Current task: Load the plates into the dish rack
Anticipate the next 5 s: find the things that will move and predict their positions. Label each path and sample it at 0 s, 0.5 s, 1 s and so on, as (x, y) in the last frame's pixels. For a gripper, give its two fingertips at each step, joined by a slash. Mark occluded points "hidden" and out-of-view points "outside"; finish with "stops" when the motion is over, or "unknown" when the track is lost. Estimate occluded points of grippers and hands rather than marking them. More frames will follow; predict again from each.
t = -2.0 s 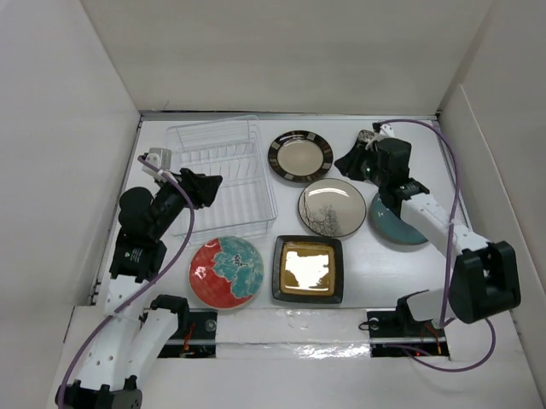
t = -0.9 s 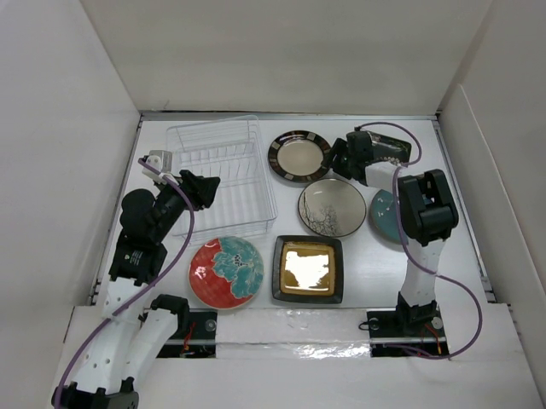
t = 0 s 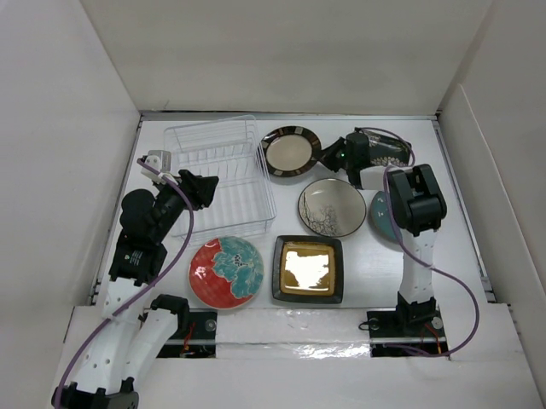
beige plate with dark striped rim: (289, 151) (303, 131) (295, 113) (258, 114) (258, 137) (251, 137) (240, 129) (230, 137) (234, 137) stops
robot's left gripper: (201, 175)/(216, 176) (199, 174)/(213, 174) (193, 177)/(203, 174) (195, 182)/(204, 179) (190, 184)/(203, 178) (188, 184)/(201, 178) (186, 185)/(200, 178) (185, 185)/(198, 178) (182, 184)/(196, 177) (184, 183)/(200, 176) (199, 179)/(203, 177)
robot's right gripper: (316, 156)/(316, 156) (333, 150)/(333, 150) (320, 103)/(320, 103) (277, 110)/(277, 110) (274, 119)/(274, 119) (259, 124)/(259, 124) (248, 128)/(248, 128) (233, 137)/(238, 136) (236, 127)/(249, 125) (272, 119)/(277, 118) (359, 206)/(375, 215)

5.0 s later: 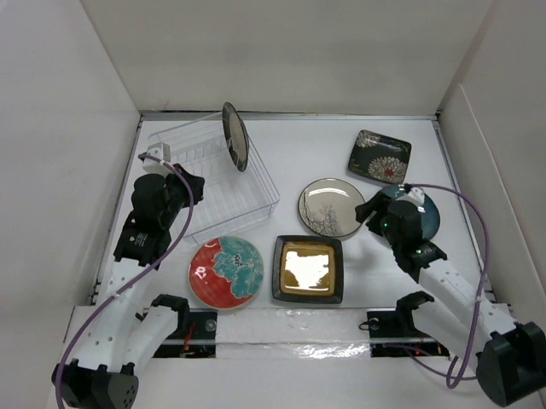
cream plate with tree pattern: (332, 208) (332, 208) (331, 207) (322, 199) (298, 108) (229, 86) (214, 111) (222, 122) (225, 144) (229, 142) (229, 142)
robot's left gripper: (199, 178)/(202, 177) (198, 179)/(208, 177) (198, 179)/(207, 177) (197, 179)/(207, 177) (199, 176)/(202, 176) (193, 175)/(197, 175) (187, 178)/(194, 175) stops
robot's right gripper: (357, 206)/(372, 215) (357, 219)/(368, 229) (347, 219)/(353, 226) (345, 209)/(345, 209) (333, 128)/(333, 128) (247, 88)/(247, 88) (236, 118)/(236, 118) (239, 120)/(239, 120) (237, 144)/(237, 144) (224, 136)/(245, 132) (332, 183)/(332, 183)

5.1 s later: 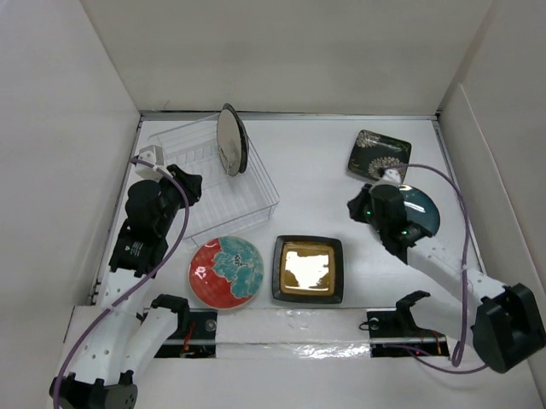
black square floral plate: (380, 157) (380, 157) (380, 157) (380, 157) (377, 155) (360, 134) (303, 95) (234, 87) (216, 113) (219, 115) (220, 125)
robot's right gripper: (349, 201)/(349, 201) (389, 163)/(400, 174) (406, 164)/(413, 175) (402, 162)/(408, 170) (397, 168)/(398, 169) (391, 159)/(391, 159) (335, 92)/(335, 92) (253, 78)/(253, 78) (241, 112)/(241, 112) (238, 113)/(238, 113) (234, 126)/(234, 126)

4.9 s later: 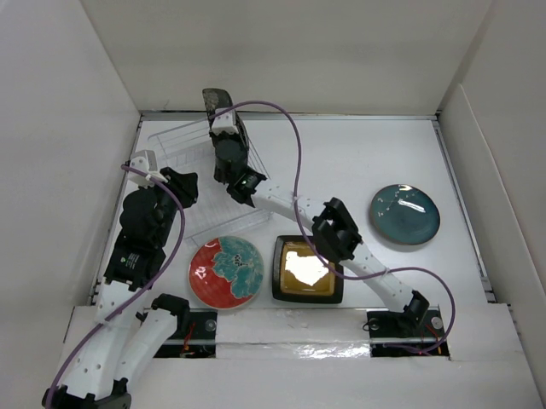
black square floral plate: (221, 122) (215, 136) (218, 145) stops
teal round plate: (404, 214) (404, 214) (404, 214) (404, 214) (404, 214) (404, 214) (392, 199) (312, 135) (227, 92) (191, 135) (200, 138)
robot's left gripper: (187, 175)/(195, 173) (185, 175)/(192, 173) (184, 175)/(192, 173) (185, 175)/(193, 173) (194, 178)/(205, 176) (196, 179)/(208, 177) (195, 178)/(207, 176) (190, 177)/(200, 175) (161, 177)/(164, 176) stops
robot's right gripper: (235, 122)/(235, 122) (231, 139)/(232, 139) (223, 163)/(237, 160) (279, 151)/(279, 151) (433, 208)/(444, 225) (417, 224)/(425, 242) (410, 213)/(410, 213) (343, 138)/(343, 138) (252, 87)/(252, 87) (210, 123)/(210, 123) (216, 130)/(216, 130)

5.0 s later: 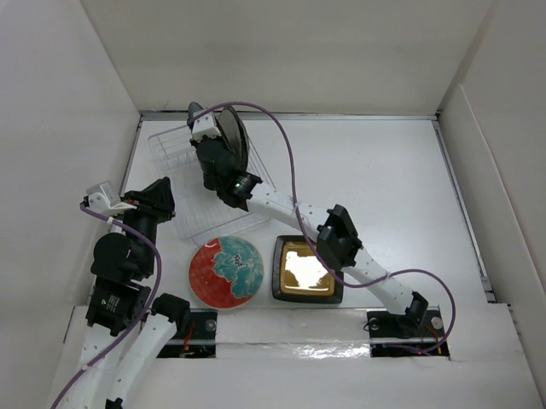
teal round plate: (200, 138) (201, 148) (199, 153) stops
amber square plate with black rim: (308, 269) (308, 269) (308, 269) (308, 269) (308, 269) (311, 266) (318, 258) (337, 200) (269, 130) (207, 108) (185, 126)
robot's left gripper: (161, 178)/(166, 176) (162, 178)/(169, 176) (166, 179)/(173, 176) (169, 179)/(176, 176) (176, 178)/(183, 176) (176, 178)/(183, 176) (175, 178)/(183, 176) (175, 178)/(183, 176) (170, 179)/(178, 176) (160, 180)/(168, 177) (161, 181)/(169, 177)
robot's right gripper: (216, 130)/(216, 130) (213, 146)/(213, 146) (206, 156)/(222, 152) (271, 147)/(271, 147) (334, 241)/(351, 248) (324, 270)/(337, 277) (328, 271)/(328, 271) (362, 215)/(362, 215) (300, 130)/(300, 130) (232, 109)/(232, 109) (214, 129)/(214, 129)

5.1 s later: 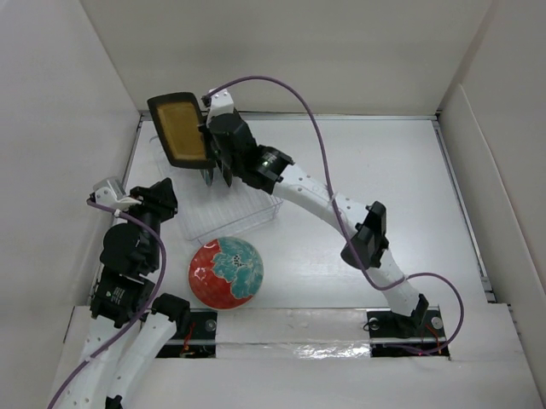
amber square plate with black rim: (182, 130) (179, 132) (181, 126) (183, 135) (183, 133) (185, 139) (185, 146) stops
robot's left gripper: (160, 181)/(168, 177) (154, 182)/(162, 178) (156, 181)/(164, 178) (159, 181)/(166, 177) (161, 180)/(168, 177) (161, 180)/(168, 177) (161, 180)/(168, 177) (161, 181)/(168, 178) (160, 182)/(168, 178) (176, 176)/(182, 173) (196, 123)/(207, 119)
robot's right gripper: (205, 133)/(205, 133) (197, 141)/(197, 141) (198, 138)/(198, 138) (196, 153)/(196, 153) (202, 145)/(202, 145) (201, 155)/(201, 155) (189, 179)/(207, 176) (192, 165)/(212, 161) (198, 108)/(210, 106) (212, 146)/(212, 146) (267, 146)/(269, 145)

